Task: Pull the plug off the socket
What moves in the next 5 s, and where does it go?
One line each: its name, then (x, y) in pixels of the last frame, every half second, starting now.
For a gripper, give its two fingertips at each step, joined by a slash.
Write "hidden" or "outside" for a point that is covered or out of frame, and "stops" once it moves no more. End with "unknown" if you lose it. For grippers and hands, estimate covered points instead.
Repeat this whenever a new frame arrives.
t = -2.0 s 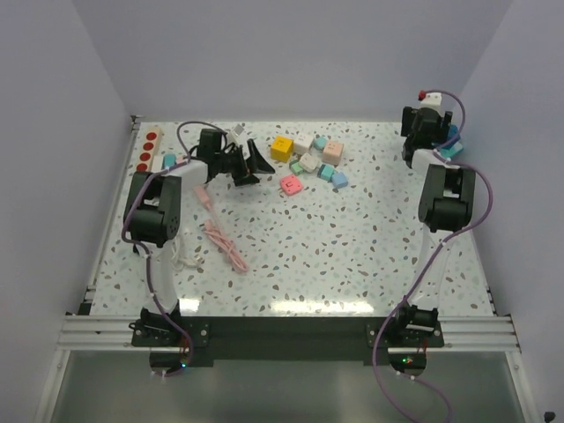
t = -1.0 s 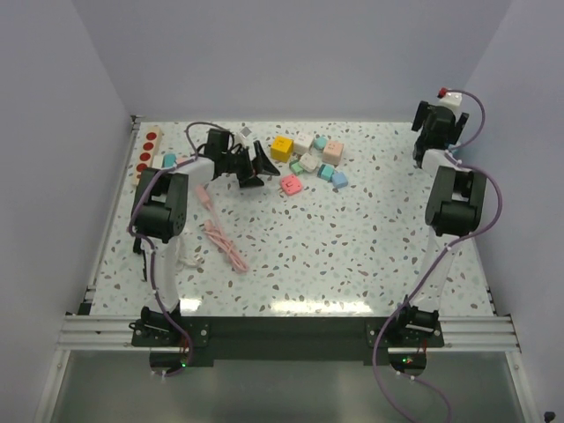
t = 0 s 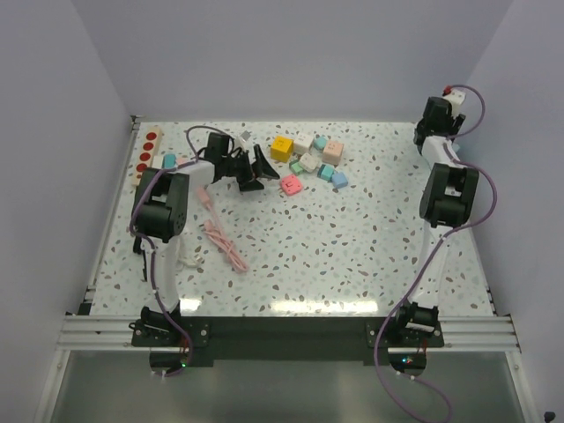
dark blue cube plug: hidden (422, 149) hidden (410, 160) (409, 161) (407, 161) (373, 190) (336, 229) (318, 235) (305, 231) (303, 231)
teal triangular socket: (443, 152) (432, 160) hidden (420, 159) (420, 161) (420, 162) (366, 174) (319, 219) (302, 232) (295, 234) (297, 234)
robot's left gripper: (264, 187)/(279, 177) (260, 197)/(275, 189) (255, 190)/(271, 186) (254, 191)/(269, 188) (253, 192)/(269, 189) (253, 193)/(269, 189) (253, 189)/(268, 186) (246, 207)/(263, 207) (244, 222)/(262, 221) (244, 228)/(263, 227) (260, 219)/(280, 218)
robot's right gripper: (433, 129)/(450, 136) (397, 149)/(409, 154) (376, 157)/(399, 166) (397, 133)/(416, 151) (406, 151)/(423, 170) (398, 159)/(411, 171) (360, 197)/(378, 202) (324, 247)/(340, 241) (310, 253)/(326, 243) (302, 251)/(326, 236) (304, 211)/(334, 198)

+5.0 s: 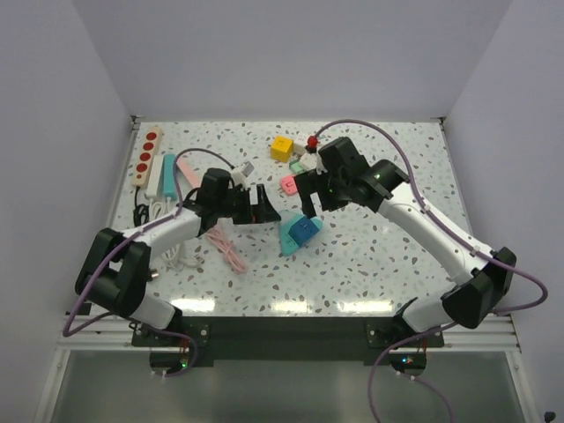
dark blue cube plug: (303, 231) (303, 232) (303, 231) (301, 228) (300, 223) (308, 224) (320, 215) (325, 212) (328, 196) (321, 176) (317, 169)
teal triangular socket: (297, 234) (297, 234) (296, 234) (290, 234) (287, 225) (291, 219) (307, 202) (293, 202) (257, 188) (208, 163) (163, 152)
robot's left gripper: (260, 219)/(280, 218) (260, 223)/(283, 219) (257, 228)/(279, 223) (264, 235)/(284, 232) (282, 239)/(292, 238) (290, 238)/(294, 237) (303, 224)/(307, 225) (287, 224)/(293, 223) (269, 209)/(276, 207) (211, 177)/(218, 173) (168, 170)/(174, 164)
robot's right gripper: (304, 211)/(334, 198) (296, 220)/(322, 206) (295, 237)/(312, 225) (289, 234)/(303, 224) (289, 227)/(304, 218) (298, 229)/(314, 221) (315, 220)/(333, 211) (313, 219)/(331, 214) (335, 197)/(355, 197) (312, 172)/(330, 172) (309, 169)/(326, 171)

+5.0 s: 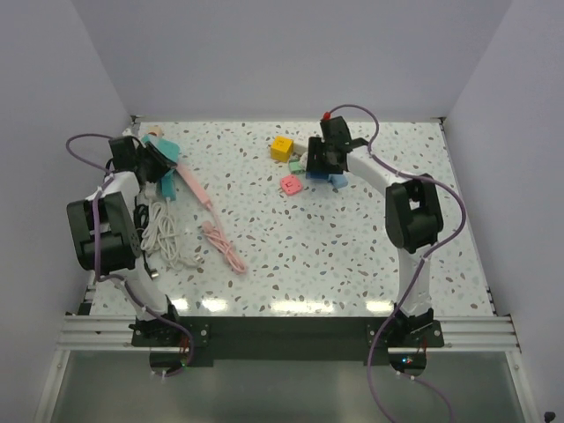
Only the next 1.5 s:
dark blue cube plug: (317, 169) (318, 168) (313, 186) (313, 186)
teal triangular socket: (163, 152) (165, 148) (180, 139) (180, 139)
robot's left gripper: (169, 170)/(175, 164) (164, 172)/(177, 157) (156, 161)/(174, 145) (189, 190)/(207, 183)
robot's right gripper: (309, 169)/(326, 171) (309, 166)/(326, 168) (312, 146)/(340, 149) (340, 182)/(370, 182)

